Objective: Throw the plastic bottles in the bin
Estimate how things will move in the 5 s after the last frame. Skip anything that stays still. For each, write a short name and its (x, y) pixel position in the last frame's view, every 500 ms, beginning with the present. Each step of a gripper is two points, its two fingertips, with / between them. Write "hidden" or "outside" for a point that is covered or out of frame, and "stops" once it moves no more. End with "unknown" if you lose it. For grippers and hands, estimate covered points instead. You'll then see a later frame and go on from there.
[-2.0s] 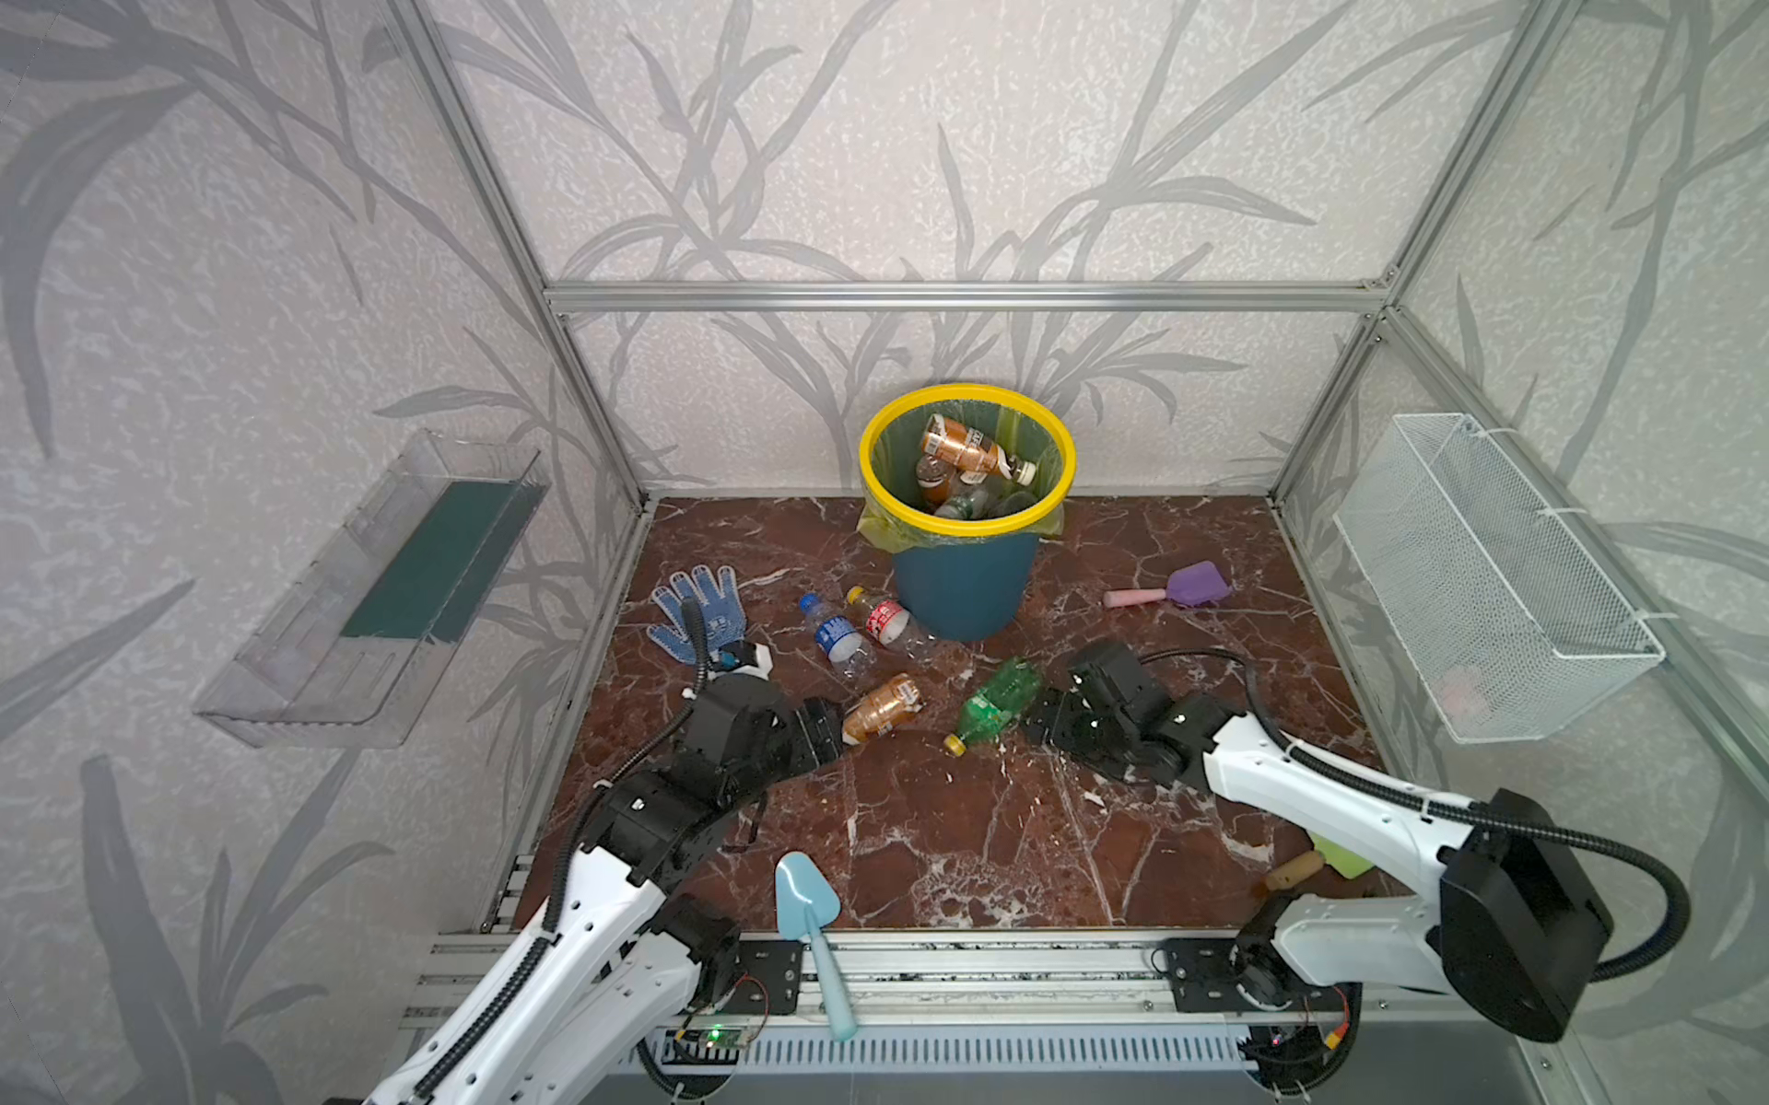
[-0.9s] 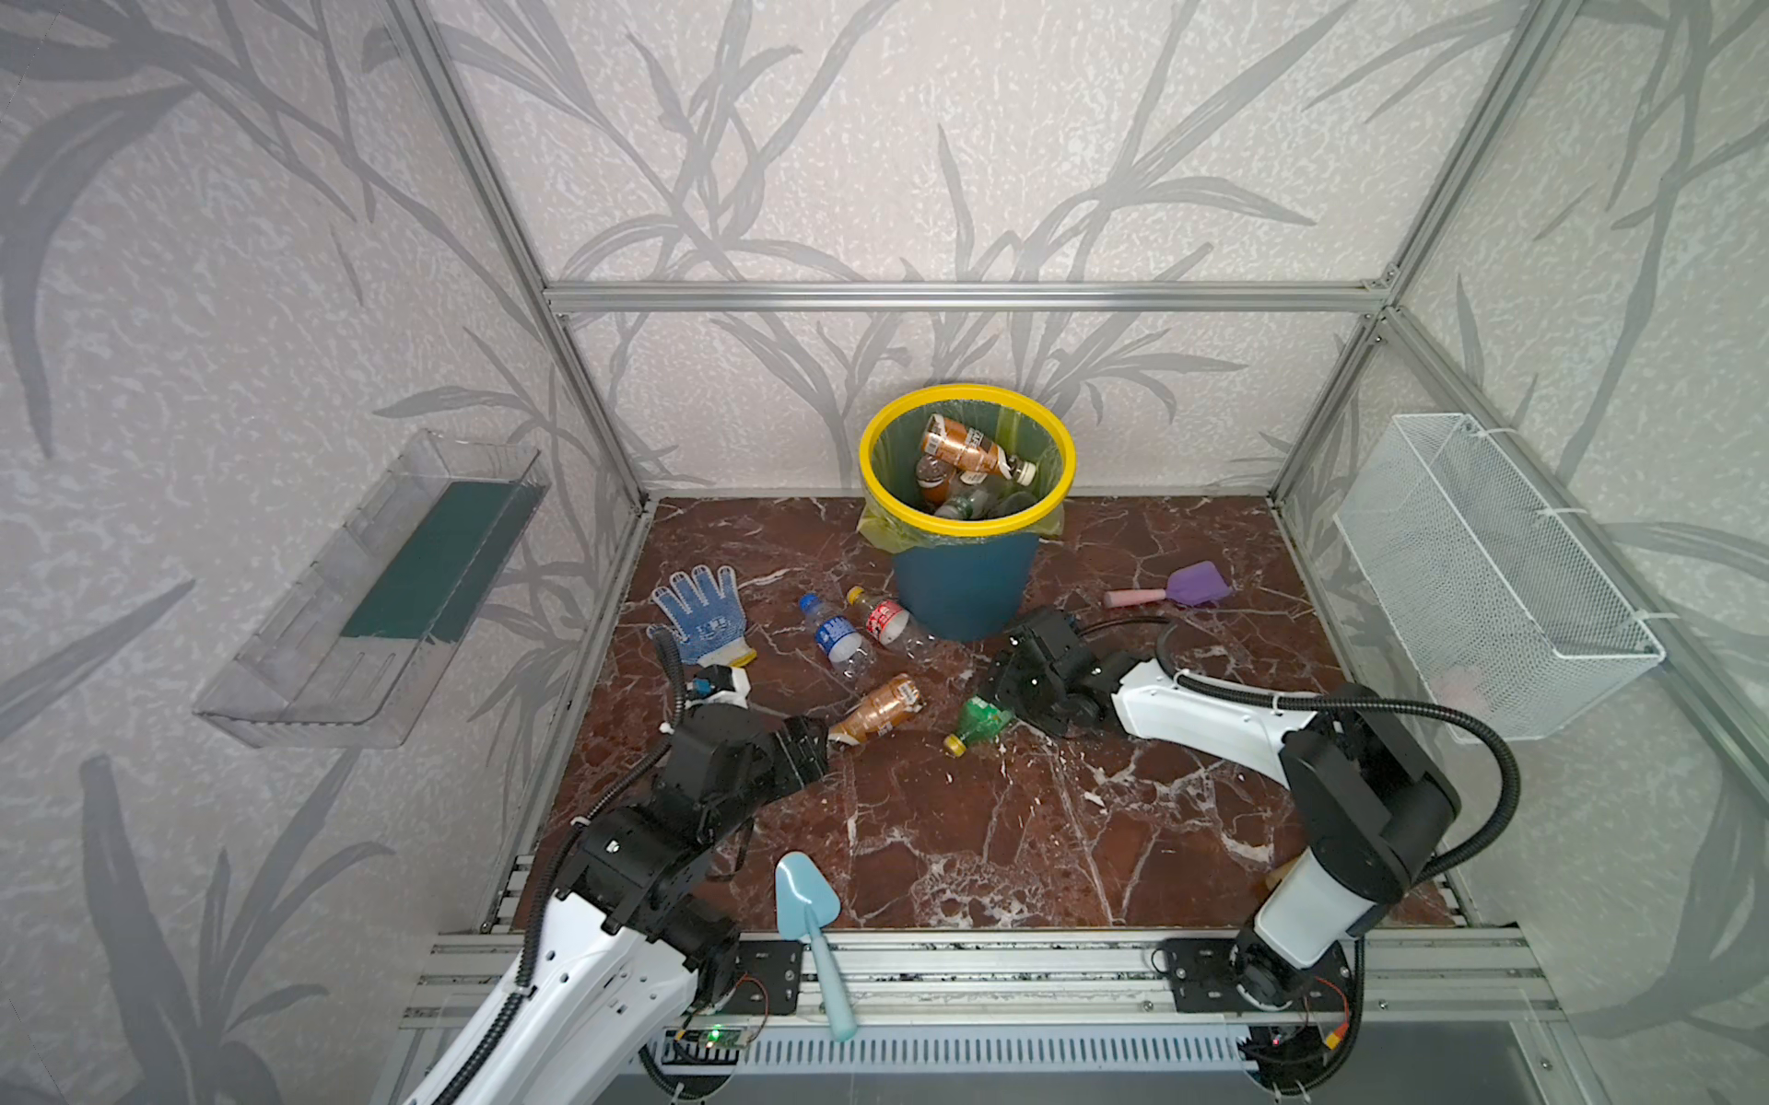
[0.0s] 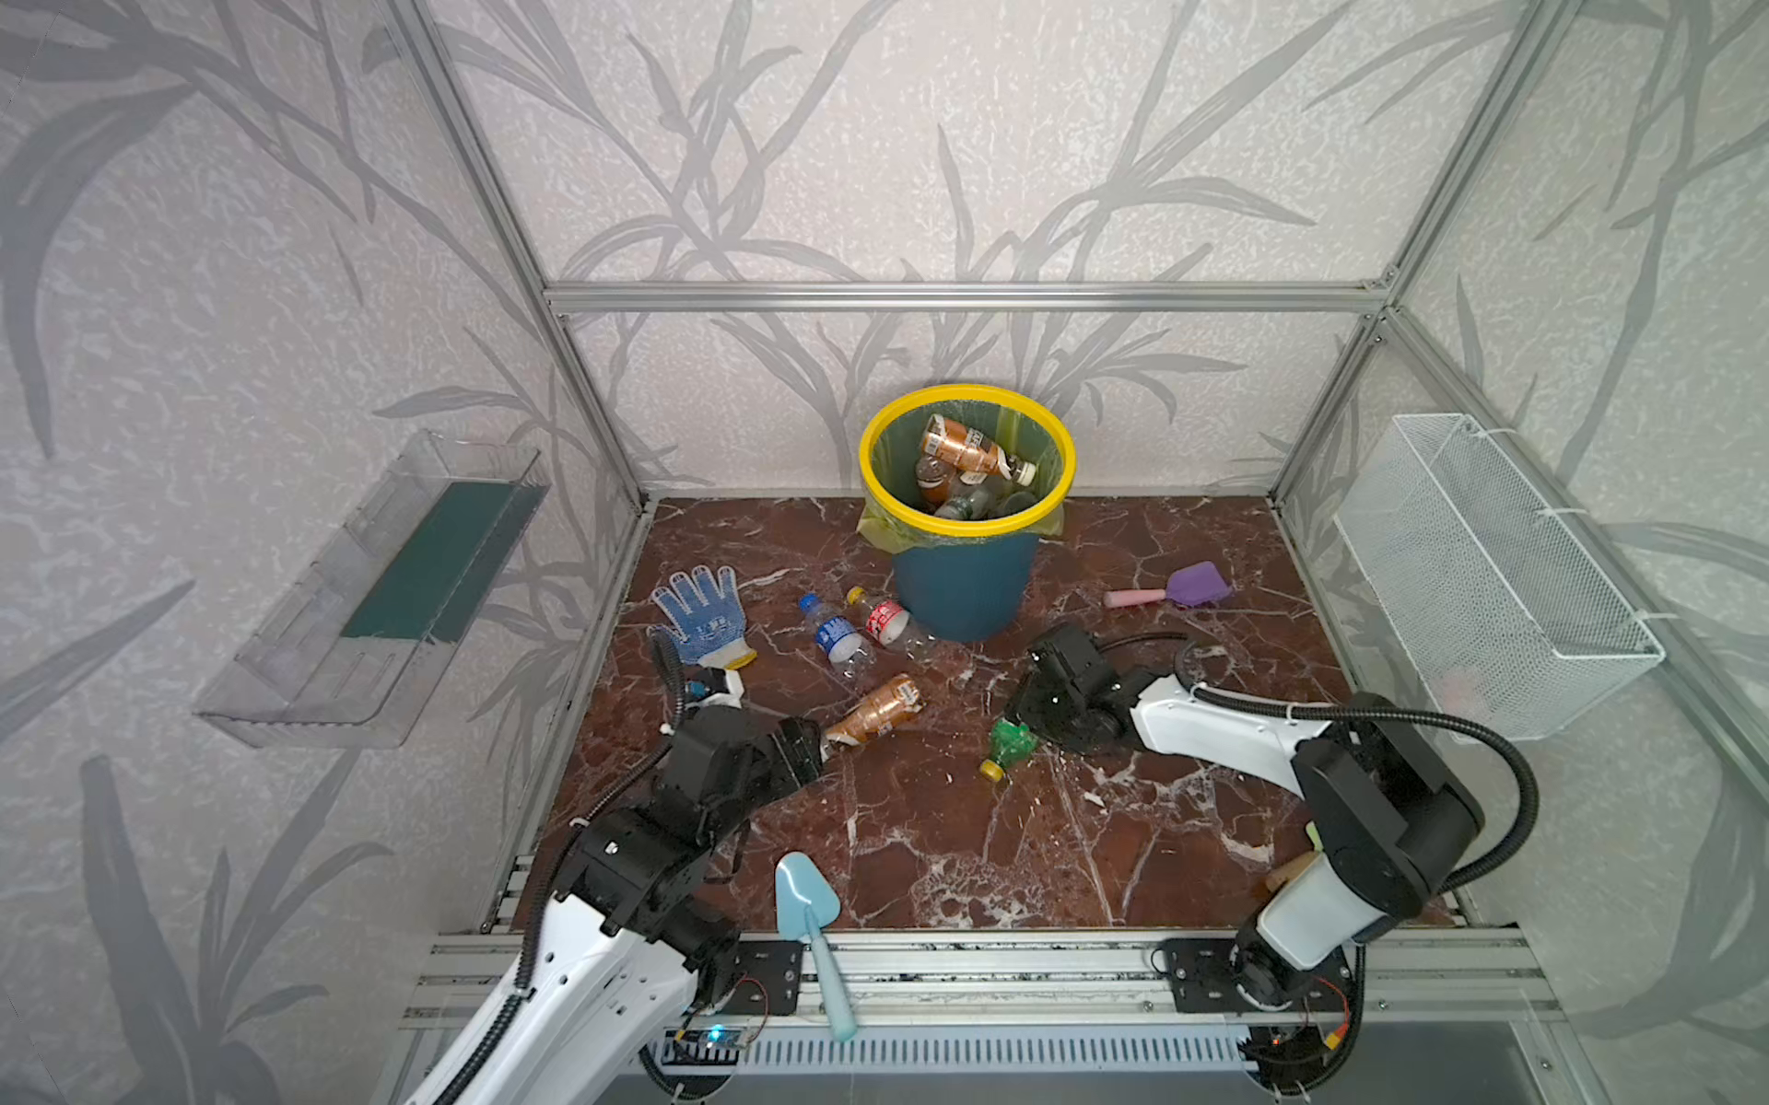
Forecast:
green plastic bottle: (1025, 729) (1049, 757) (1055, 534) (990, 451) (929, 494) stops
robot's left gripper: (762, 751)/(818, 727) (769, 744)/(826, 720) (774, 740)/(830, 716) (766, 735)/(822, 710) (770, 740)/(827, 714) (780, 738)/(840, 716) (799, 724)/(861, 724) (828, 715)/(885, 721) (834, 706)/(891, 713) (851, 712)/(906, 722) (866, 719)/(913, 726)
robot's right gripper: (1007, 706)/(1041, 725) (1037, 759)/(1070, 774) (1054, 601)/(1089, 612) (1020, 416)/(1086, 440) (1081, 662)/(1139, 684) (1062, 734)/(1117, 756) (1038, 744)/(1090, 764) (1045, 746)/(1097, 766) stops

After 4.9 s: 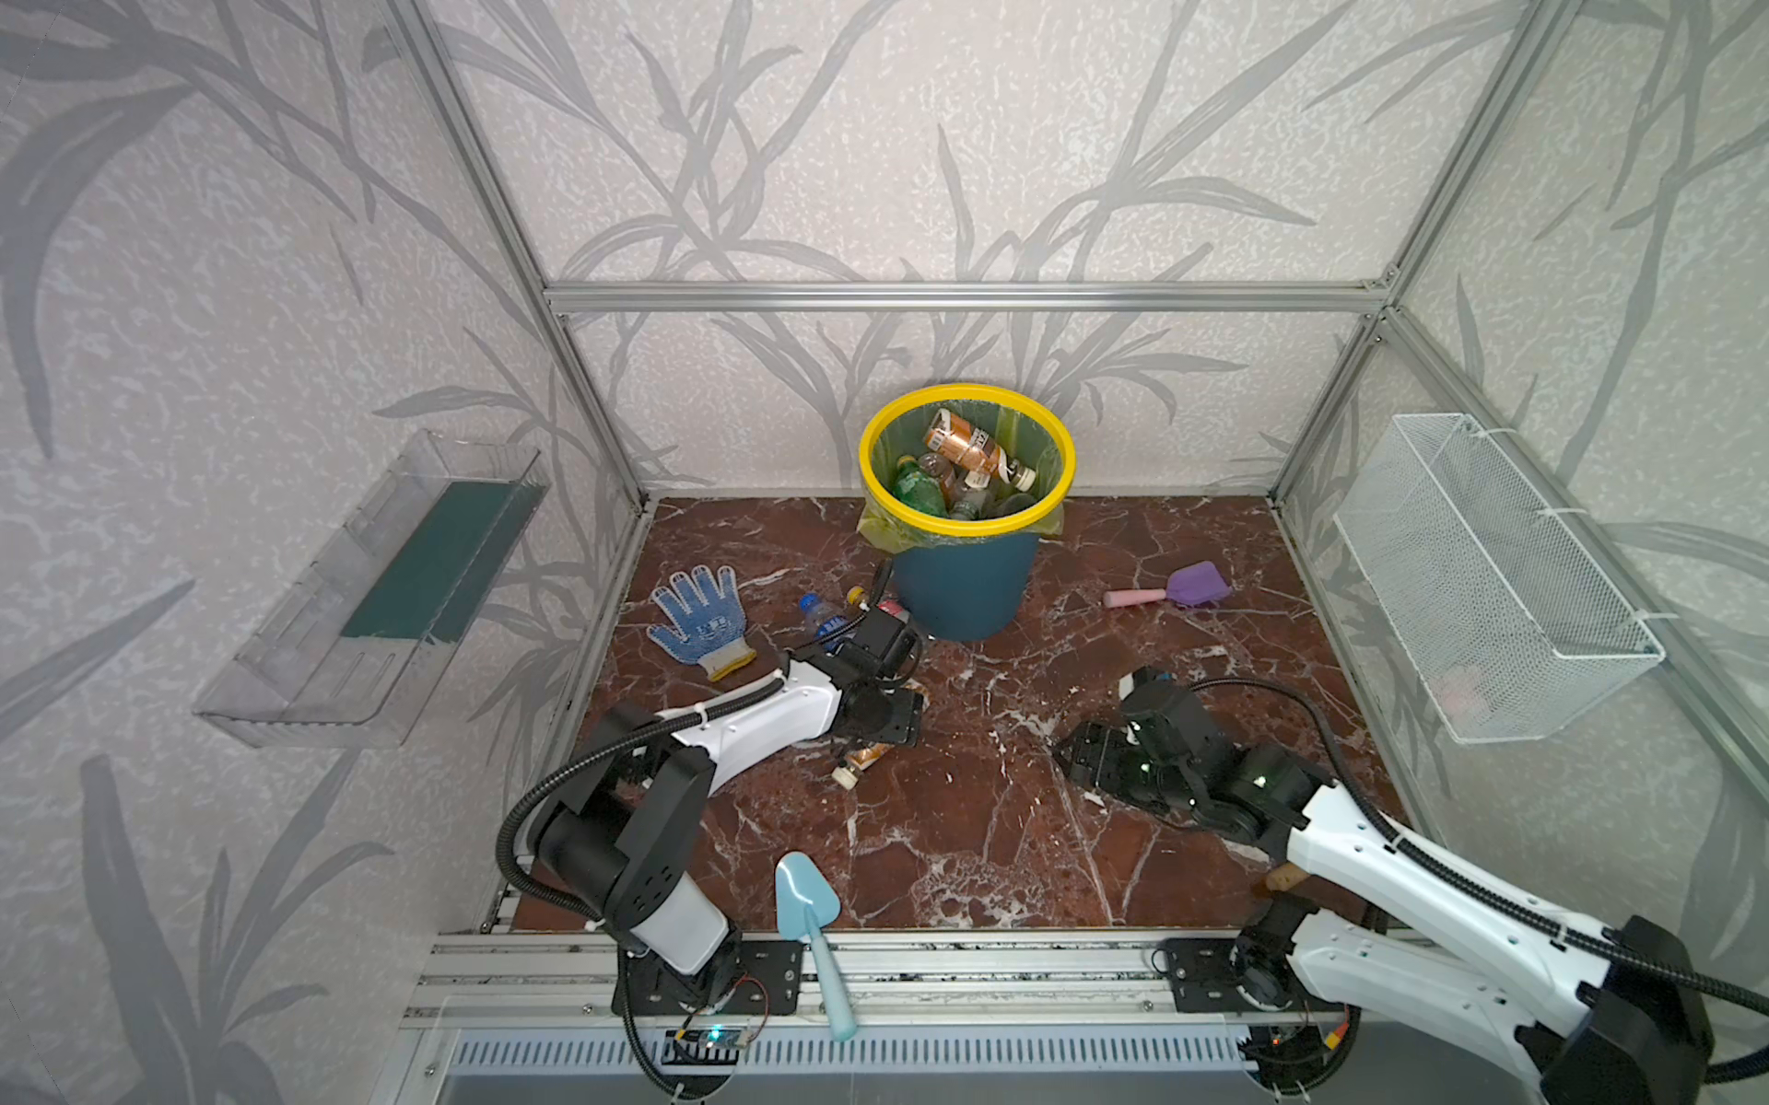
brown-label bottle: (882, 732) (885, 734) (885, 736) (884, 703) (906, 527) (948, 376) (981, 492) stops
robot's left gripper: (865, 719)/(914, 727) (868, 725)/(912, 731) (874, 725)/(909, 730) (862, 730)/(894, 734) (900, 434)/(950, 433) (934, 370)/(1008, 362) (855, 438)/(931, 435) (753, 586)/(826, 567) (689, 680)/(751, 642) (681, 729)/(736, 684) (672, 755)/(725, 708)
robot's right gripper: (1055, 752)/(1107, 773) (1056, 755)/(1107, 776) (1054, 754)/(1105, 775) (1045, 755)/(1096, 775) (1045, 741)/(1096, 762) (1072, 727)/(1122, 749) (1059, 738)/(1110, 759) (987, 731)/(1041, 743) (894, 697)/(948, 685) (826, 689)/(874, 661) (803, 673)/(850, 640)

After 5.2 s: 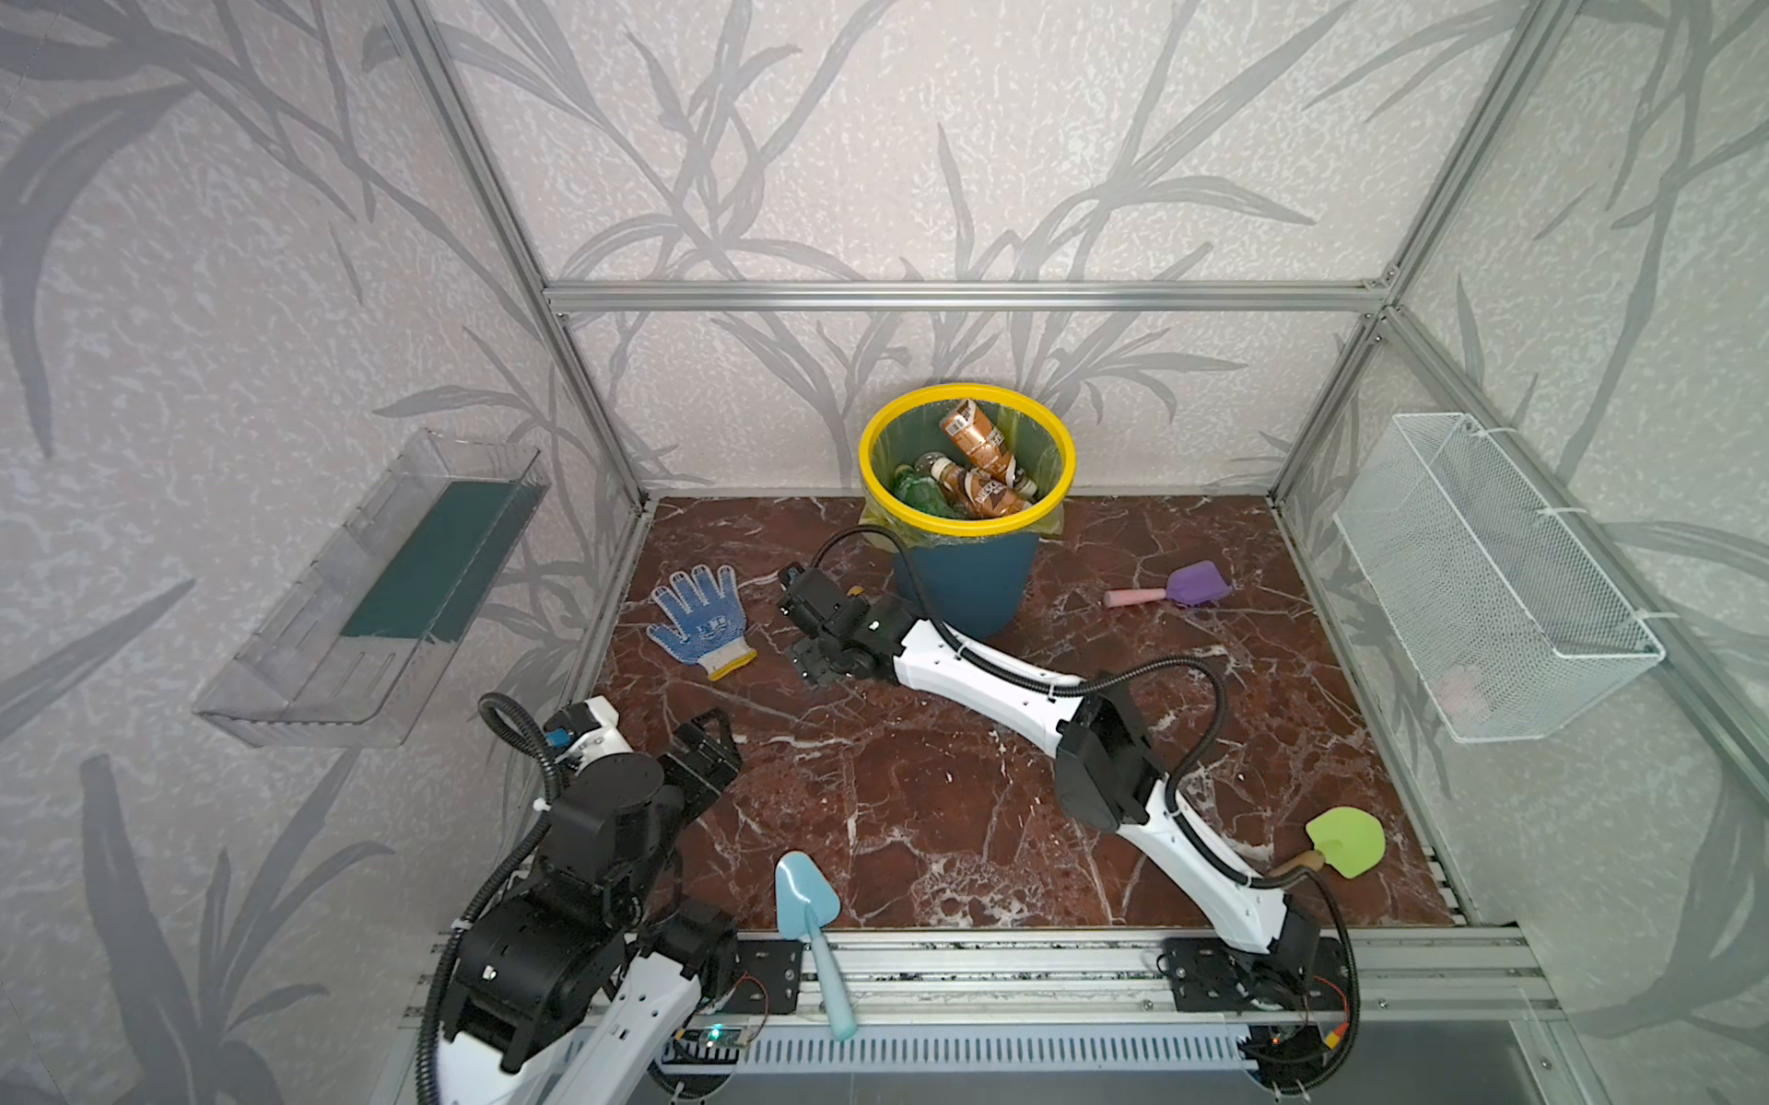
blue-label clear bottle: hidden hidden (832, 655) (846, 682) (956, 743) (1084, 660) (1036, 512) (1020, 449) stops
robot's left gripper: (670, 759)/(724, 712) (672, 762)/(726, 715) (674, 761)/(727, 715) (678, 760)/(731, 713) (698, 746)/(750, 700) (739, 730)/(788, 687) (730, 714)/(780, 668) (714, 723)/(768, 677) (722, 726)/(779, 677) (744, 720)/(794, 674) (796, 711)/(840, 665)
robot's right gripper: (801, 655)/(848, 622) (819, 664)/(862, 633) (826, 669)/(860, 645) (838, 704)/(872, 679) (950, 781)/(989, 760) (1055, 698)/(1099, 692) (967, 394)/(1040, 402) (1064, 537)/(1134, 543) (1060, 660)/(1125, 672) (1042, 715)/(1095, 734) (1035, 728)/(1084, 748)

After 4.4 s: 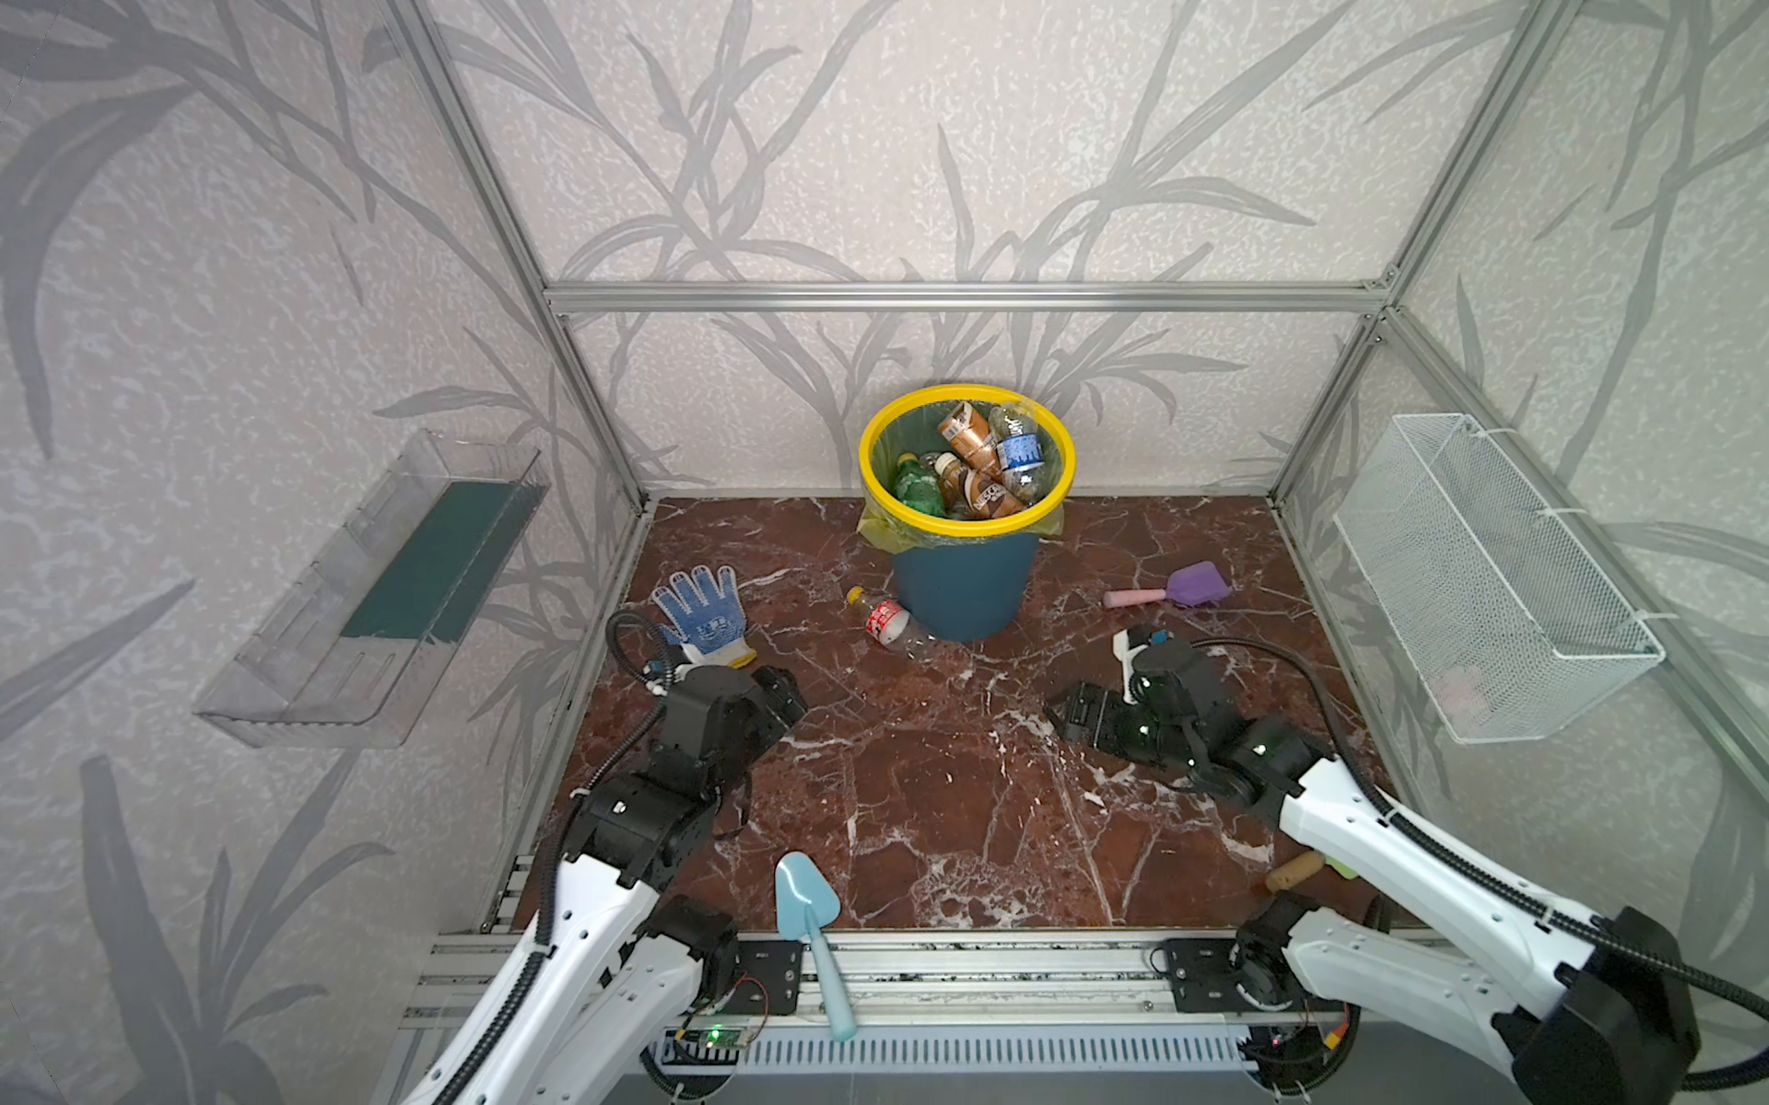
red-label clear bottle: (904, 633) (904, 633) (904, 633) hidden hidden hidden hidden (820, 695) (919, 540) (990, 440) (970, 497)
robot's left gripper: (739, 721)/(790, 676) (789, 713)/(834, 668) (834, 674)/(870, 625) (856, 661)/(890, 612) (874, 657)/(906, 610) (885, 652)/(911, 616) (859, 688)/(883, 663) (812, 719)/(843, 704) (829, 560)/(871, 550) (809, 397)/(881, 379) (758, 583)/(826, 558)
robot's right gripper: (1044, 708)/(1098, 726) (1035, 727)/(1084, 746) (1044, 731)/(1093, 751) (1065, 739)/(1116, 759) (1071, 741)/(1123, 761) (1071, 741)/(1123, 761) (1067, 741)/(1118, 759) (1053, 739)/(1103, 757) (1043, 728)/(1092, 746) (1060, 722)/(1110, 739) (1083, 706)/(1133, 726)

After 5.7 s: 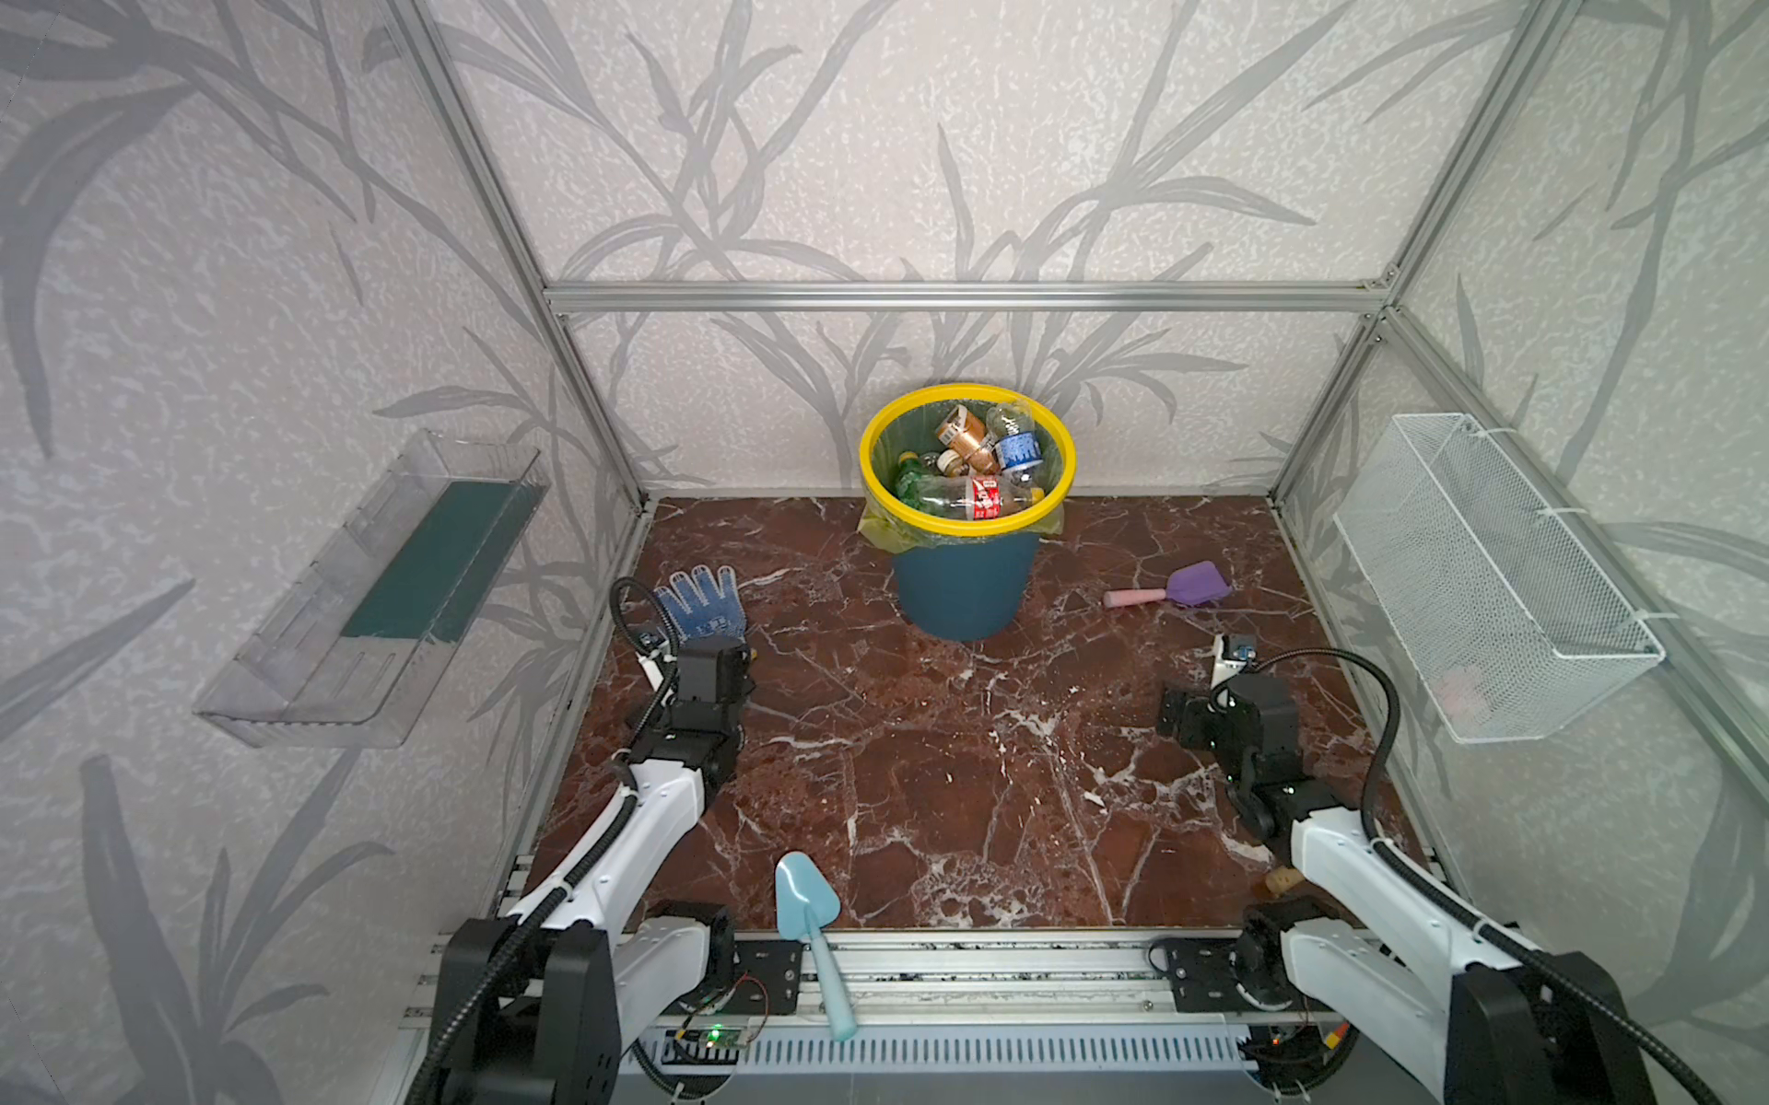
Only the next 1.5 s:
robot's left gripper: (646, 704)/(711, 660) (632, 716)/(698, 675) (680, 658)/(748, 640) (686, 653)/(754, 638)
robot's right gripper: (1165, 684)/(1237, 692) (1158, 661)/(1225, 666) (1141, 636)/(1206, 633) (1130, 643)/(1192, 634)

